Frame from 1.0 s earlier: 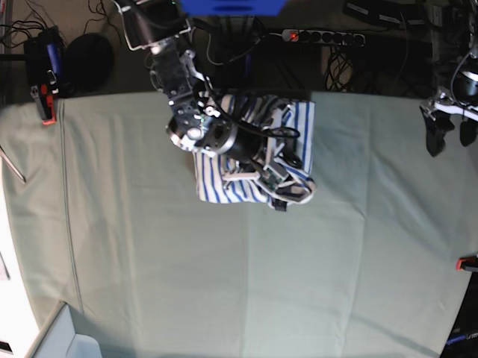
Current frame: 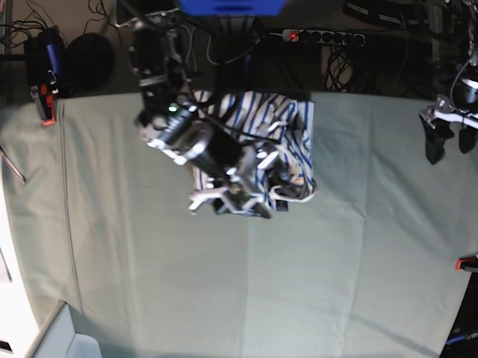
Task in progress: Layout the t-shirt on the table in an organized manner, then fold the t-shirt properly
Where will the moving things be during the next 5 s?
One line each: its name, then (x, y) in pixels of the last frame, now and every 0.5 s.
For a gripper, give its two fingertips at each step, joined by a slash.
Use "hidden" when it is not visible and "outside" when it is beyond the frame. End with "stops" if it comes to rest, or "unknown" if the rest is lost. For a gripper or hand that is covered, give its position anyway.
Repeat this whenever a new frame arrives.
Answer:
blue and white striped t-shirt: (254, 149) (254, 149) (254, 147) (256, 144) (256, 145) (256, 143) (256, 143) (256, 143) (252, 151) (238, 168) (203, 179)
robot's left gripper: (462, 149)/(435, 158) (446, 160)/(417, 167) (446, 155)/(417, 163) (446, 155)/(417, 163) (443, 145)/(415, 152) (415, 148)/(386, 156) (311, 161)/(280, 160) (324, 147)/(294, 150) (297, 158)/(285, 159) (273, 204)/(266, 202) (198, 227)/(195, 220)
robot's right gripper: (300, 184)/(278, 206) (262, 147)/(258, 150) (317, 103)/(314, 107) (277, 177)/(273, 180) (284, 190)/(281, 193) (290, 209)/(287, 213) (204, 197)/(200, 200) (167, 194)/(162, 197) (143, 198)/(139, 200) (116, 205)/(112, 206) (103, 201)/(98, 202)

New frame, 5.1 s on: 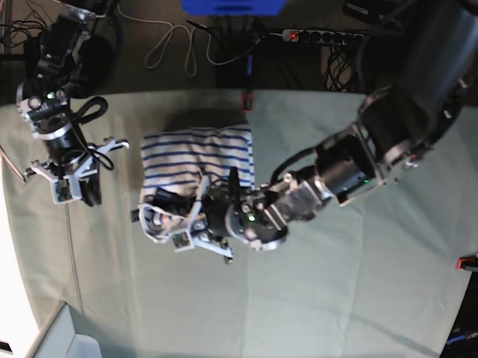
robot's left gripper: (190, 217)/(187, 210) (199, 238)/(191, 213) (234, 310)/(211, 281) (389, 212)/(358, 206) (395, 198)/(363, 191) (396, 197)/(364, 190) (395, 192)/(363, 185) (405, 177)/(373, 171) (391, 143)/(368, 138) (338, 47)/(338, 47) (322, 48)/(322, 48)
robot's right gripper: (101, 200)/(96, 202) (100, 196)/(96, 197) (132, 199)/(128, 200) (199, 172)/(195, 174) (183, 161)/(179, 162) (181, 153)/(178, 154) (228, 156)/(225, 158) (235, 138)/(232, 140) (172, 119)/(167, 120) (141, 33)/(140, 33) (160, 33)/(159, 33)

